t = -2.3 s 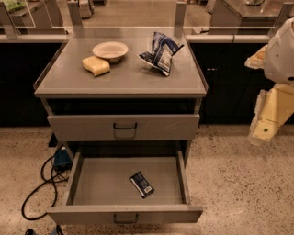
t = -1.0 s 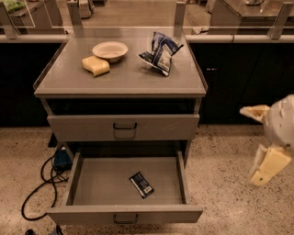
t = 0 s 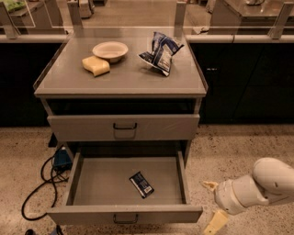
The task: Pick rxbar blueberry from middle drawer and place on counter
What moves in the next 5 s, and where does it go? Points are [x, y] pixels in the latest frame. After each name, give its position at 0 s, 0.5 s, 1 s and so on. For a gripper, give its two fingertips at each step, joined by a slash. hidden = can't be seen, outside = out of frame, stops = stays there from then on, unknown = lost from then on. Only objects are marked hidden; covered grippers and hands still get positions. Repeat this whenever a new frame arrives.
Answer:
robot gripper with yellow fingers: [202, 184]/[206, 233] [188, 186]/[187, 230] [183, 187]/[181, 230] [176, 170]/[174, 212] [179, 146]/[170, 188] [171, 146]/[162, 190] [159, 144]/[148, 189] [145, 141]/[130, 186] [136, 148]/[126, 196] [140, 147]/[131, 196] [142, 146]/[133, 192]

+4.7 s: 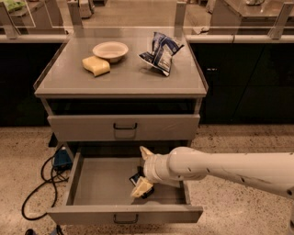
robot gripper with yellow fingers: [141, 147]/[132, 196] [142, 147]/[133, 192] [142, 151]/[132, 191] [141, 156]/[131, 196] [143, 161]/[132, 201] [143, 164]/[131, 204] [142, 161]/[129, 202] [144, 163]/[130, 201] [144, 163]/[130, 200] [140, 169]/[130, 198] [135, 176]/[129, 194]

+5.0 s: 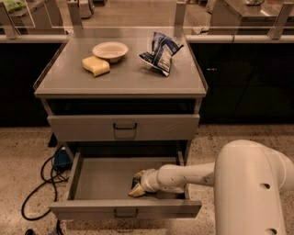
dark blue rxbar blueberry: [144, 186] [145, 183] [143, 180] [141, 177] [140, 172] hidden [139, 174] [138, 166] [139, 157] [134, 129] [132, 119]
robot gripper with yellow fingers: [135, 176]/[129, 194] [137, 173]/[131, 188] [135, 173]/[132, 182] [132, 173]/[131, 178] [131, 168]/[130, 174] [135, 168]/[134, 174] [131, 170]/[130, 176] [130, 161]/[129, 167] [131, 151]/[130, 158] [126, 122]/[125, 129] [124, 112]/[123, 119]

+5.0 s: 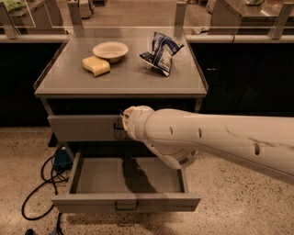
dark blue rxbar blueberry: [132, 119] [113, 92] [102, 64] [97, 36] [91, 9] [107, 7] [126, 22] [135, 39] hidden hidden hidden
robot gripper with yellow fingers: [124, 112]/[123, 119] [105, 84]/[104, 92] [94, 57]/[94, 65] [88, 30]/[88, 37] [82, 3]/[81, 10] [98, 4]/[98, 8] [119, 14]/[118, 22] [131, 35]/[129, 42] [139, 49]/[137, 56] [143, 55]/[140, 61] [146, 62]/[143, 66]

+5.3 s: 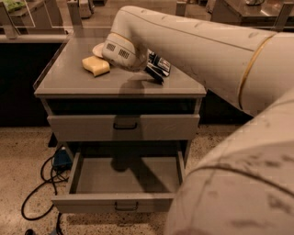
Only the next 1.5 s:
robot gripper with yellow fingers: [148, 66]/[145, 70] [149, 66]/[145, 70] [149, 60]/[142, 72] [150, 55]/[138, 75]

